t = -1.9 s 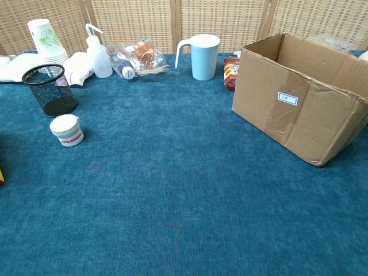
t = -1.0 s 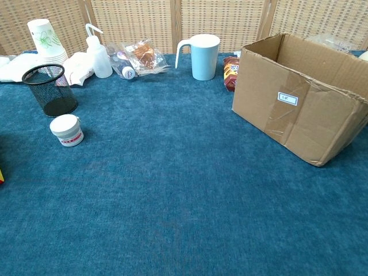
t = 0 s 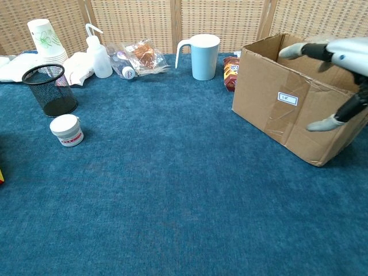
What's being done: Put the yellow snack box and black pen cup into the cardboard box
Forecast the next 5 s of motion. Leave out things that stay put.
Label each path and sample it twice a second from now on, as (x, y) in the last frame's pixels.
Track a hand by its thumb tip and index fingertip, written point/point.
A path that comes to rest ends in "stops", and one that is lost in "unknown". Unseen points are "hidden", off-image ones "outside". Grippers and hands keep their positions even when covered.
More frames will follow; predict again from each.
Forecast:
cardboard box: (305, 98) (303, 98) (276, 96) (227, 92) (181, 93) (144, 97) (131, 105) (132, 109) stops
right robot hand: (307, 128)/(279, 55) (289, 126)/(279, 72) (265, 104)/(261, 83) (221, 103)/(214, 81) (178, 106)/(169, 84) (140, 113)/(131, 93) (135, 138)/(105, 91) (138, 141)/(92, 70) (162, 98)/(117, 23) (234, 33)/(213, 0) outside

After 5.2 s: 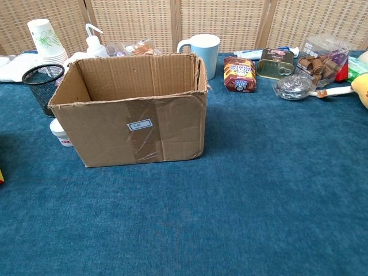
yellow and red snack pack: (1, 175) (1, 175) (1, 175) (1, 175) (1, 175) (2, 175) (1, 102) hidden (48, 14) (94, 38) (119, 62)
left robot hand: outside outside outside outside outside outside outside outside outside (91, 33)/(103, 14) (107, 66)/(118, 27)

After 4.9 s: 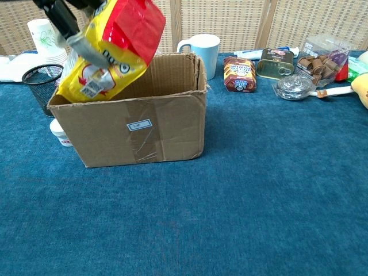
yellow and red snack pack: (110, 53) (154, 98) (145, 112) stops
black mesh pen cup: (51, 90) (51, 90) (51, 90) (51, 90) (51, 90) (51, 90) (51, 90) (48, 82) (43, 39) (56, 5) (96, 26)
left robot hand: (107, 66)/(115, 32) (108, 63)/(131, 9) (36, 53)/(55, 0) (12, 75)/(42, 21) (21, 79)/(44, 29) (35, 93)/(55, 50) (39, 101)/(57, 60) (40, 92)/(54, 59) (33, 49)/(48, 23) (31, 4)/(58, 0) (72, 28)/(103, 2)

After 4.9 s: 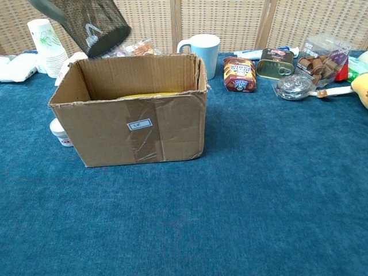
black mesh pen cup: (89, 20) (122, 53) (145, 72) (152, 75) stops
small white jar: (67, 131) (67, 131) (67, 131) (67, 131) (67, 131) (67, 131) (67, 131) (67, 128) (25, 60) (52, 34) (94, 99)
left robot hand: (64, 21)/(95, 0) (100, 55)/(133, 11) (101, 64)/(131, 10) (53, 66)/(80, 13) (22, 114)/(51, 68) (47, 148)/(70, 103) (62, 147)/(79, 114) (67, 141)/(76, 114) (26, 76)/(34, 43) (51, 52)/(62, 18) (67, 83)/(102, 24)

